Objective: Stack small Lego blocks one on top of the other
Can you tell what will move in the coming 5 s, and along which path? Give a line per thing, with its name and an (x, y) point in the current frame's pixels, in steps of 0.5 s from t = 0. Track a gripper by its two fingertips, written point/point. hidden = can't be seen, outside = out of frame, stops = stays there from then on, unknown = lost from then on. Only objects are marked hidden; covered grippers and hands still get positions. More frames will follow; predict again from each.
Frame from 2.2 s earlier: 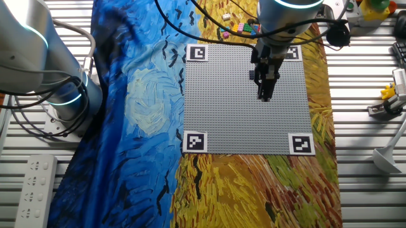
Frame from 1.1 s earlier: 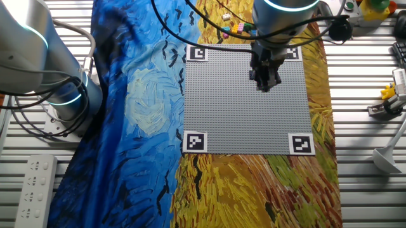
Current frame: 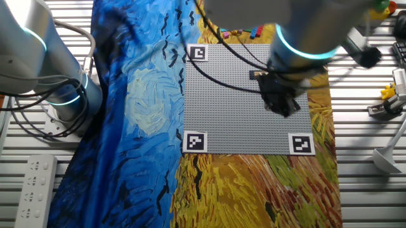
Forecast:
gripper: (268, 106)/(268, 106) (264, 107)/(264, 107) (265, 107)/(265, 107) (265, 92)/(265, 92) (263, 74)/(263, 74) (262, 73)/(262, 73) (254, 57)/(254, 57) (253, 53)/(253, 53) (253, 54)/(253, 54) (254, 49)/(254, 49) (255, 36)/(255, 36)

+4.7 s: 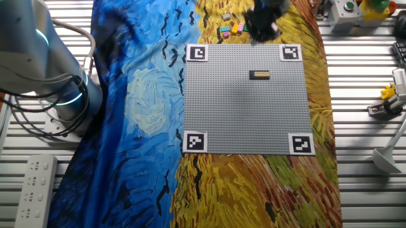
gripper: (254, 44)/(254, 44) (255, 35)/(255, 35) (255, 34)/(255, 34) (254, 32)/(254, 32) (252, 21)/(260, 29) (254, 20)/(261, 28) (254, 20)/(262, 28) (258, 25)/(266, 32) stops

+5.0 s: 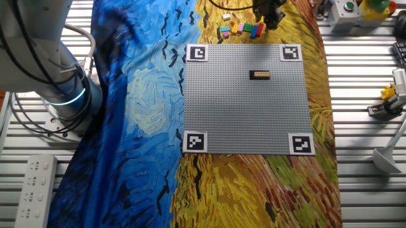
red Lego brick: (259, 30) (259, 30) (259, 30) (260, 31) (261, 37) (260, 45) (259, 45) (261, 57) (262, 61) (261, 62) (263, 68)
gripper: (258, 24)/(265, 32) (257, 25)/(265, 32) (258, 27)/(263, 32) (261, 28)/(264, 31) (265, 34)/(268, 36) (262, 43)/(265, 46) (263, 43)/(265, 46) (265, 55)/(267, 58) (265, 58)/(268, 61) (265, 59)/(268, 62) (268, 65)/(270, 69)

